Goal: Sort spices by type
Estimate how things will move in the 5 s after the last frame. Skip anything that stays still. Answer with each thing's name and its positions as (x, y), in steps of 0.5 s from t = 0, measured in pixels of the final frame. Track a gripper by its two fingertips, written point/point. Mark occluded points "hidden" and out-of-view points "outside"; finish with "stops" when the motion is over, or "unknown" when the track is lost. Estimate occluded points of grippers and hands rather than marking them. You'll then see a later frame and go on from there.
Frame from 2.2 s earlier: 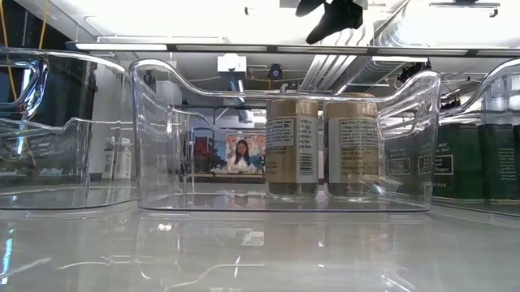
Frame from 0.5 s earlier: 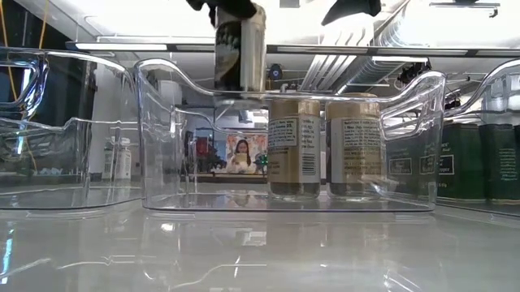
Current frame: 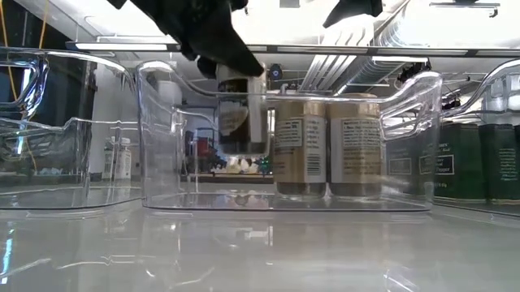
gold-lidded spice jar with dark label: (243, 112) (245, 124) (255, 151) (252, 145) (250, 149) stops
robot's left gripper: (262, 85)/(263, 73) (263, 99)/(262, 88) (274, 126)/(277, 120) (272, 116)/(273, 113) (271, 119)/(275, 111) (258, 60)/(257, 41) (186, 13)/outside (110, 86)/(136, 85) (108, 127)/(136, 126) (102, 133)/(129, 135) (99, 136)/(128, 140)
robot's right gripper: outside/(324, 26) outside/(323, 27) outside/(324, 27) outside/(323, 26) outside/(323, 26) outside/(320, 24) (296, 18)/(316, 42) (260, 46)/(279, 70) (267, 54)/(284, 75) (280, 70)/(291, 88) (280, 69)/(291, 88)

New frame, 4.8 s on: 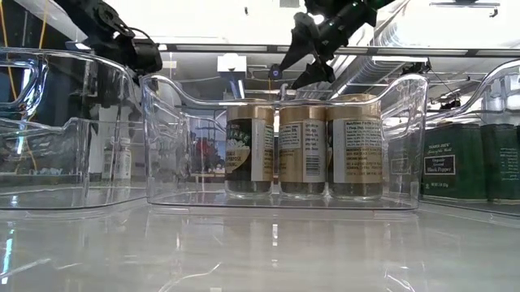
white-lidded bagel seasoning jar: (119, 160) (123, 159) (127, 159) (130, 158) (131, 146) (144, 100) (144, 74) (103, 124) (84, 147) (80, 151) (80, 152)
robot's left gripper: (101, 134)/(130, 137) (99, 142)/(128, 147) (117, 153)/(144, 157) (123, 155)/(146, 159) (132, 154)/(143, 157) (163, 95)/(172, 89) (131, 59)/(126, 47) (103, 112)/(94, 111) (92, 135)/(79, 137) (100, 124)/(78, 122) (158, 69)/(152, 63)
robot's right gripper: (280, 70)/(291, 88) (278, 68)/(289, 87) (278, 69)/(289, 87) (280, 71)/(291, 88) (279, 71)/(291, 89) (280, 72)/(291, 89) (280, 72)/(291, 89) (281, 73)/(292, 89) (281, 73)/(292, 89) (281, 73)/(292, 89) (307, 91)/(320, 104)

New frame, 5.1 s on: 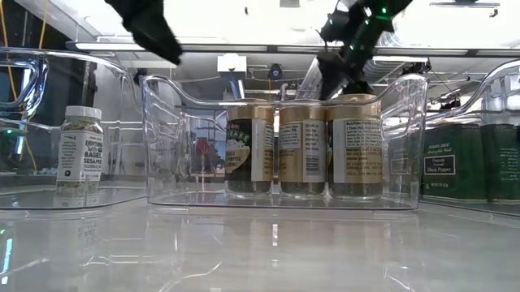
robot's left gripper: (176, 64)/(176, 57) (209, 54)/(220, 40) (200, 39)/(210, 21) (200, 41)/(211, 22) (200, 41)/(211, 22) (200, 41)/(211, 22) (200, 41)/(211, 22) (209, 51)/(220, 32) (216, 39)/(223, 16) (203, 36)/(206, 14) (234, 89)/(226, 86)
robot's right gripper: (318, 102)/(332, 112) (364, 129)/(385, 130) (388, 132)/(389, 132) (393, 143)/(393, 143) (392, 141)/(392, 141) (380, 148)/(380, 148) (337, 144)/(337, 144) (274, 142)/(274, 142) (220, 135)/(220, 135) (247, 98)/(247, 98) (308, 64)/(308, 64)

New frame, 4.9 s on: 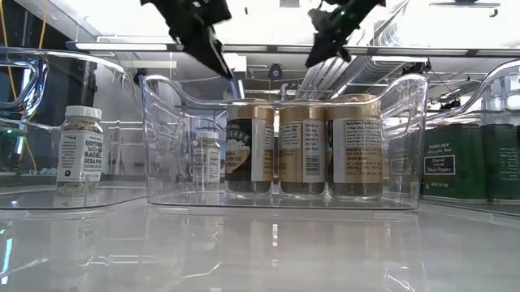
white-lidded bagel seasoning jar: (80, 152) (80, 152) (80, 152) (80, 152) (80, 152) (70, 151) (54, 151) (50, 152) stops
white-lidded bagel seasoning jar: (206, 161) (206, 161) (206, 161) (170, 118) (134, 76) (104, 81) (91, 132) (88, 146) (87, 152) stops
robot's left gripper: (230, 75)/(225, 70) (218, 129)/(203, 126) (218, 152)/(201, 152) (210, 159)/(201, 159) (194, 59)/(189, 50) (149, 71)/(134, 62) (117, 131)/(98, 129) (103, 146)/(93, 145) (102, 143)/(93, 140) (107, 126)/(98, 116) (127, 98)/(127, 98)
robot's right gripper: (303, 69)/(303, 69) (311, 58)/(311, 58) (308, 62)/(308, 62) (308, 62)/(308, 62) (311, 64)/(311, 64) (311, 65)/(311, 65) stops

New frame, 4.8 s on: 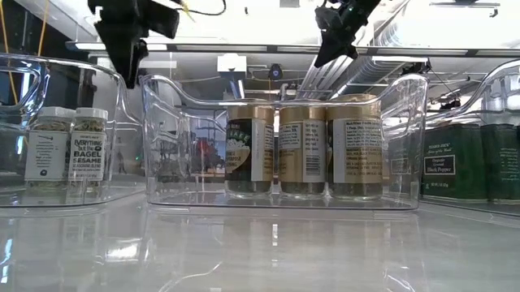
white-lidded bagel seasoning jar: (50, 152) (50, 152) (50, 152) (60, 151) (68, 150) (68, 150) (68, 150) (68, 150) (68, 150) (68, 150) (64, 150)
white-lidded bagel seasoning jar: (87, 153) (87, 153) (87, 153) (97, 151) (106, 150) (106, 150) (106, 150) (106, 150) (106, 150) (106, 150) (101, 150)
clear plastic bin: (284, 149) (284, 149) (284, 149) (284, 149) (284, 149) (284, 149) (284, 149) (284, 149) (284, 149) (279, 149) (272, 150)
robot's left gripper: (128, 91)/(121, 82) (115, 129)/(115, 129) (116, 129)/(116, 129) (146, 126)/(146, 126) (179, 84)/(179, 84) (234, 37)/(234, 37) (240, 32)/(240, 32) (240, 32)/(240, 32) (240, 32)/(240, 32) (241, 28)/(241, 28) (244, 21)/(244, 21)
robot's right gripper: (314, 67)/(314, 67) (315, 67)/(315, 67) (314, 67)/(314, 67) (314, 67)/(314, 67) (333, 61)/(333, 61) (404, 10)/(404, 11) outside outside outside stops

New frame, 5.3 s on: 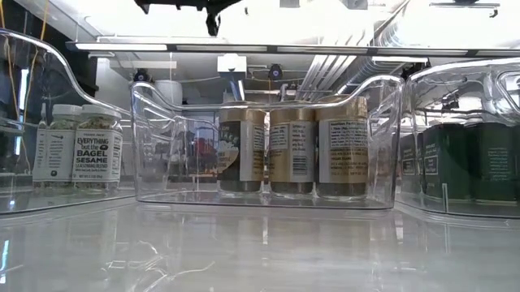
white-lidded bagel seasoning jar: hidden hidden hidden hidden (216, 130) (245, 139) (245, 139) (245, 139) (245, 139) (245, 139) (220, 128)
robot's left gripper: outside outside outside outside outside outside outside outside (282, 50)/outside (274, 104)/(267, 72) (253, 91)/(225, 43)
robot's right gripper: outside outside outside (411, 87)/(411, 87) (226, 52)/(226, 52) (314, 55)/(314, 55) outside outside outside outside outside

